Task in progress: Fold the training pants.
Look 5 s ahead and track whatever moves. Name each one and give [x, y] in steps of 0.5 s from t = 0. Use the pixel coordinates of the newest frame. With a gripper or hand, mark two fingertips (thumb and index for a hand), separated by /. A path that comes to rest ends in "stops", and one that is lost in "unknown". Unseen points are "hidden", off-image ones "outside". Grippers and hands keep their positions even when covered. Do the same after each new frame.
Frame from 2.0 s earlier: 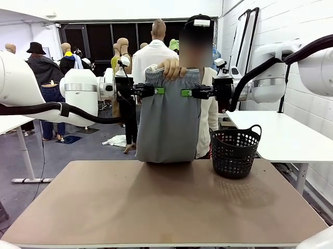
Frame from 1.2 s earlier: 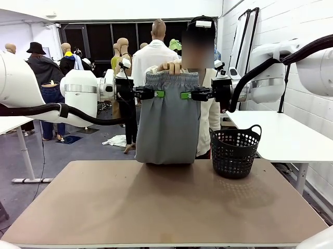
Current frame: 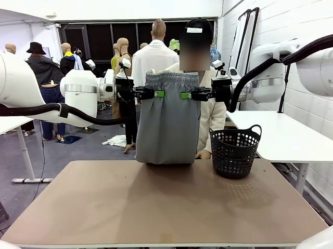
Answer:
hand on the right: [195, 157]/[198, 162] [194, 157]/[196, 163] [193, 158]/[194, 163] [191, 158]/[193, 163] outside outside outside [196, 128]/[193, 133] [195, 122]/[192, 127] outside outside

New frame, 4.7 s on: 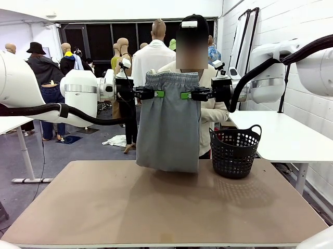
grey training pants: [170, 123] [169, 123] [169, 123] [170, 124] [169, 126] [169, 127] [170, 129] [170, 131] [170, 133] stops
hand on the left: outside outside outside outside outside outside outside [149, 73]/[145, 80] [150, 71]/[144, 73] [154, 70]/[147, 67] [166, 73]/[162, 72]
hand on the right: outside outside outside outside outside [198, 103]/[195, 107] outside [188, 71]/[198, 79] [185, 70]/[189, 73] [187, 75]/[184, 82] [187, 76]/[184, 84]

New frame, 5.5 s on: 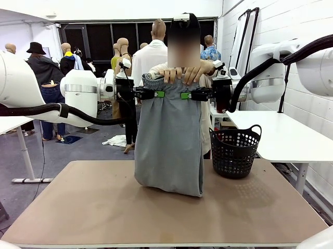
hand on the left: [180, 78]/[180, 78] [180, 78]/[178, 81] [180, 78]/[177, 82] [180, 78]/[177, 82] [180, 78]/[177, 82] [180, 78]/[177, 82] [180, 78]/[177, 83] [179, 80]/[177, 84] stops
hand on the right: [187, 76]/[184, 83] [188, 71]/[183, 75] [197, 58]/[194, 53] outside outside outside outside outside outside outside outside
robot's left gripper: [164, 94]/[164, 93] [164, 94]/[164, 93] [164, 94]/[164, 93] [164, 94]/[164, 93] [164, 94]/[164, 94] [164, 94]/[164, 94] [164, 95]/[164, 94] [163, 96]/[162, 93] [156, 98]/[154, 93] [148, 100]/[145, 95] [142, 100]/[138, 95]
robot's right gripper: [181, 96]/[181, 96] [181, 96]/[181, 96] [181, 96]/[181, 96] [181, 96]/[181, 96] [181, 96]/[181, 96] [181, 96]/[181, 96] [181, 95]/[181, 96] [183, 94]/[183, 97] [189, 92]/[189, 97] [198, 92]/[197, 96] [199, 92]/[198, 96]

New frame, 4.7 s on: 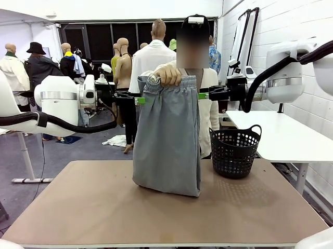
hand on the left: [179, 80]/[177, 86] [180, 81]/[178, 86] [180, 82]/[178, 87] [180, 83]/[178, 88] [180, 83]/[178, 88] [180, 84]/[178, 89] [180, 85]/[177, 90] [180, 85]/[178, 90] [181, 86]/[179, 91] [183, 86]/[181, 92] [184, 86]/[182, 92]
robot's left gripper: [145, 101]/[141, 95] [142, 100]/[138, 94] [142, 99]/[138, 93] [143, 101]/[138, 94] [144, 101]/[140, 94] [145, 100]/[141, 93] [145, 100]/[140, 92] [148, 101]/[143, 93] [152, 100]/[148, 93] [154, 100]/[152, 93] [152, 102]/[153, 94]
robot's right gripper: [199, 92]/[198, 96] [199, 93]/[198, 96] [198, 93]/[197, 95] [198, 94]/[198, 96] [198, 95]/[198, 98] [197, 96]/[196, 99] [196, 98]/[195, 101] [195, 98]/[193, 101] [191, 98]/[189, 101] [189, 100]/[190, 102] [190, 101]/[193, 103]

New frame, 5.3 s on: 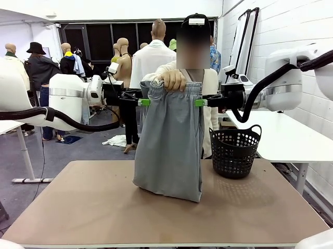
hand on the left: [184, 86]/[182, 91] [183, 86]/[181, 92] [184, 86]/[181, 92] [188, 84]/[181, 92] [193, 81]/[183, 91] [193, 80]/[183, 91] [194, 80]/[184, 90] [193, 80]/[183, 89] [194, 81]/[183, 89] [194, 79]/[183, 87] [193, 78]/[182, 87]
robot's left gripper: [150, 103]/[152, 95] [151, 105]/[154, 97] [153, 106]/[156, 98] [153, 108]/[157, 100] [153, 110]/[157, 101] [160, 106]/[163, 99] [166, 106]/[169, 100] [164, 107]/[169, 101] [168, 106]/[170, 100] [173, 101]/[171, 96] [170, 98]/[169, 96]
robot's right gripper: [192, 101]/[195, 103] [192, 101]/[195, 103] [189, 101]/[192, 103] [188, 102]/[190, 105] [186, 101]/[187, 104] [183, 99]/[184, 103] [182, 99]/[182, 103] [181, 100]/[181, 104] [181, 99]/[180, 104] [181, 99]/[180, 103] [179, 99]/[179, 101]

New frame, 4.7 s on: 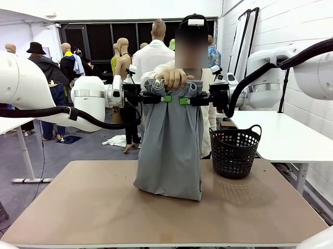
hand on the left: [194, 78]/[183, 87] [191, 77]/[181, 87] [191, 76]/[178, 82] [191, 73]/[176, 75] [186, 71]/[175, 65] [182, 79]/[175, 76] outside outside outside outside outside

